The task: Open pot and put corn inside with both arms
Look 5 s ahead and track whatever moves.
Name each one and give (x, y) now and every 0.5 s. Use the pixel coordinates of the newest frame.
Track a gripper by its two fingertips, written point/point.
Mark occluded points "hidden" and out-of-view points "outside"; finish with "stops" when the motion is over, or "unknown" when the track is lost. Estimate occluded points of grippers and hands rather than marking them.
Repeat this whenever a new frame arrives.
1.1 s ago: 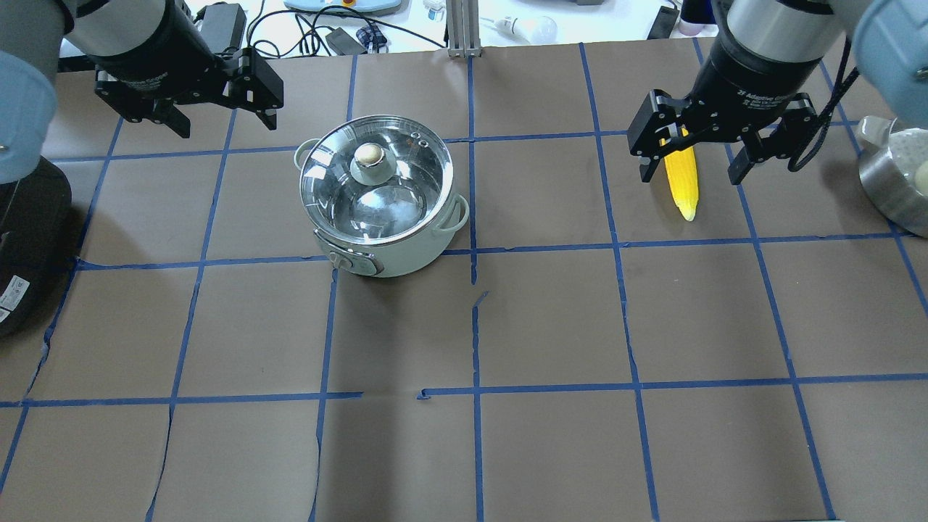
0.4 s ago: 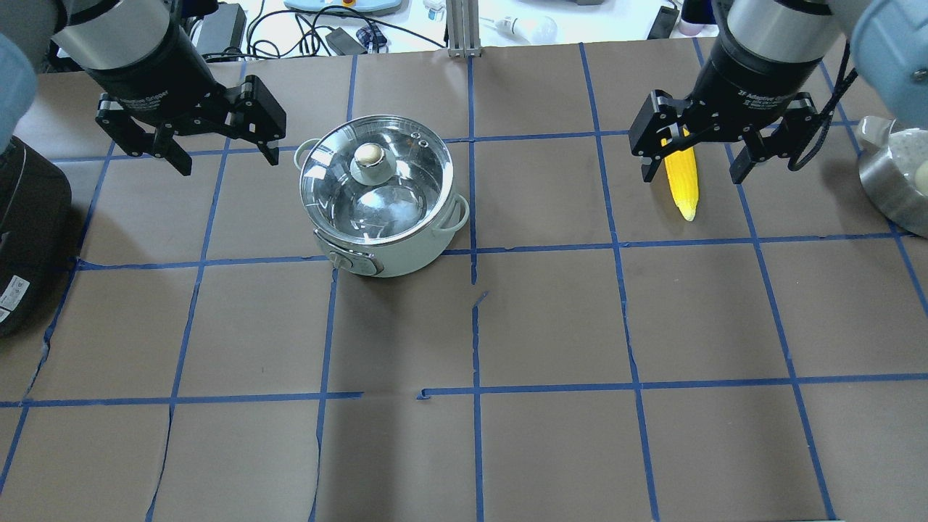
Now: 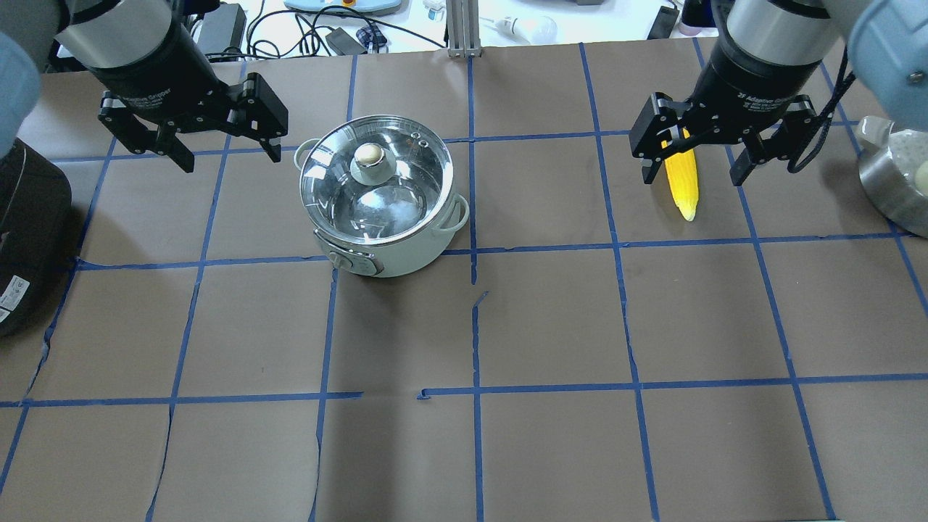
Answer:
robot's left gripper: (198, 167)/(277, 156) (204, 159)/(282, 149) (201, 156)/(279, 146) (257, 133)/(327, 125) (317, 141)/(378, 135) (335, 151)/(392, 146) (342, 158)/(395, 153) (351, 158)/(398, 154) (355, 160)/(398, 156) (357, 162)/(396, 158) (361, 157)/(391, 153)
robot's right gripper: (650, 178)/(730, 180) (650, 179)/(731, 181) (650, 179)/(731, 181) (651, 179)/(731, 181) (652, 155)/(727, 159) (660, 128)/(724, 134) (658, 141)/(714, 146) (668, 156)/(721, 162) (662, 170)/(712, 176) (660, 173)/(708, 178) (671, 174)/(693, 177)

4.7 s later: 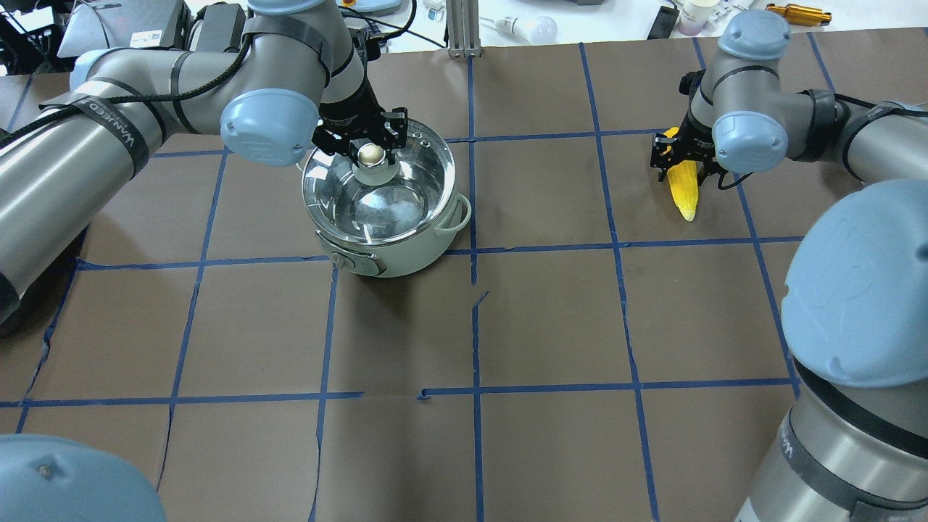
glass pot lid: (378, 180) (369, 163) (295, 179) (213, 199) (189, 219) (189, 226) (194, 237) stops
yellow corn cob: (682, 173) (685, 161) (627, 144) (561, 127) (450, 129) (388, 160) (372, 181) (384, 194) stops
robot's left gripper: (362, 163)/(392, 159) (353, 143)/(384, 139) (225, 130)/(257, 124) (158, 179)/(187, 176) (173, 203)/(199, 202) (171, 211)/(197, 207) (175, 223)/(202, 218) (164, 221)/(206, 214) (136, 197)/(190, 188) (152, 142)/(222, 128) (189, 130)/(267, 114)
robot's right gripper: (662, 175)/(702, 180) (675, 166)/(697, 168) (685, 138)/(709, 140) (583, 118)/(603, 120) (439, 114)/(459, 118) (380, 150)/(400, 155) (366, 167)/(386, 170) (361, 160)/(418, 161) (403, 149)/(461, 150) (482, 146)/(547, 152) (571, 169)/(645, 167)

